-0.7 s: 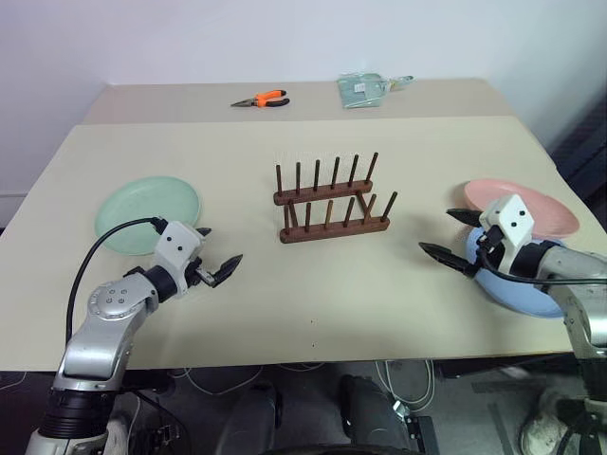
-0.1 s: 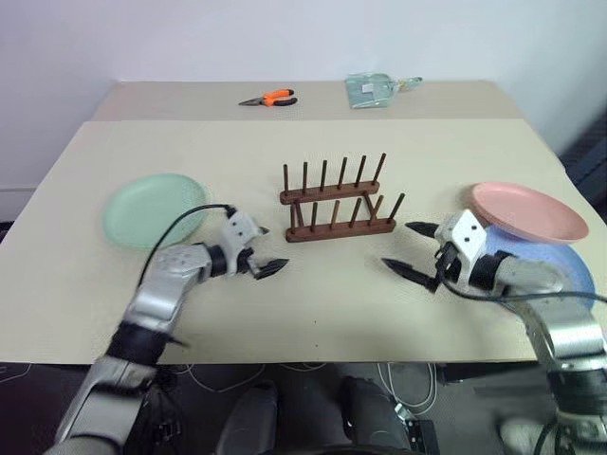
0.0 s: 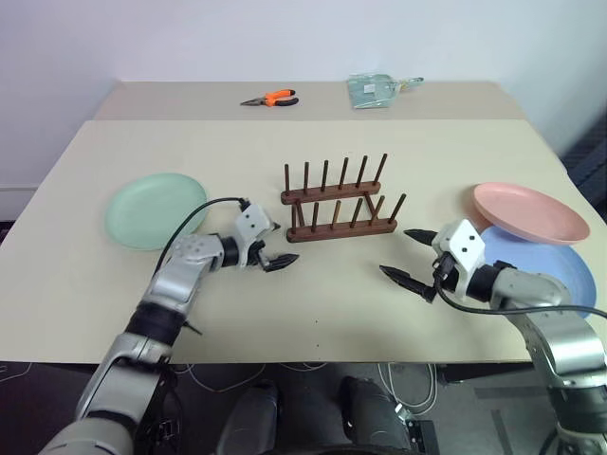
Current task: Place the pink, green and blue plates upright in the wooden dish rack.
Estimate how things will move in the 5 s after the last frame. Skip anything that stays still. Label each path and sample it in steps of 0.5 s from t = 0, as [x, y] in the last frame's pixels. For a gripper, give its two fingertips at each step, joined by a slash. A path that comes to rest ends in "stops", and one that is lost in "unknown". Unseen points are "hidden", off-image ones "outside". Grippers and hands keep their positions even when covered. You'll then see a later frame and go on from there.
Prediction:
wooden dish rack: [341, 204] [350, 218] [359, 232] [363, 223] [369, 211] [366, 209] stops
pink plate: [531, 213] [526, 212] [522, 210] [525, 211] [531, 213] [532, 191] [514, 151] [443, 128] [425, 174] stops
green plate: [156, 210] [153, 213] [150, 216] [155, 215] [160, 212] [155, 215] [151, 217] [158, 213] [153, 215] [152, 214] [215, 179]
left gripper: [300, 255]/[281, 227] [303, 265]/[290, 235] [307, 276]/[299, 244] [314, 263]/[309, 251] [329, 266]/[326, 260] [332, 276]/[330, 270] [336, 276]/[333, 270] [339, 276]/[335, 267] [257, 240]/[246, 231] [134, 205]/[121, 203] [175, 191]/[170, 188]
right gripper: [378, 265]/[403, 231] [400, 277]/[419, 251] [421, 289]/[435, 270] [408, 267]/[413, 261] [448, 237]/[458, 219] [494, 214]/[505, 196] [498, 185]/[506, 179] [438, 142]/[454, 138] [408, 150]/[440, 123] [354, 160]/[389, 104] [313, 192]/[335, 137]

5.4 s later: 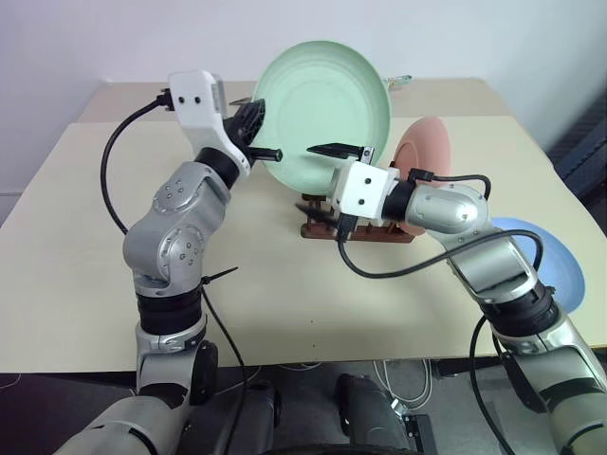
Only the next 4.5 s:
green plate: [322, 118] [317, 126] [388, 71] [376, 145] [379, 176] [381, 176] [379, 174] [383, 176] [376, 175] [370, 174]
blue plate: [525, 266] [526, 267] [532, 270] [527, 266] [534, 271] [542, 197] [548, 100] [460, 40] [324, 107] [326, 143]
left gripper: [263, 100]/[257, 100] [214, 23]/[180, 47] [274, 224]/[245, 202] [306, 263]/[283, 234] [322, 267]/[299, 236] [324, 265]/[302, 233] [320, 263]/[300, 230] [299, 248]/[276, 220] [283, 241]/[258, 215] [285, 242]/[260, 215]
right gripper: [295, 204]/[306, 149] [304, 185]/[306, 178] [383, 75]/[396, 72] [371, 138]/[382, 138] [447, 87]/[478, 69] [493, 98]/[531, 82] [499, 94]/[523, 86] [428, 30]/[448, 26] [320, 63]/[332, 63] [322, 100]/[332, 100]

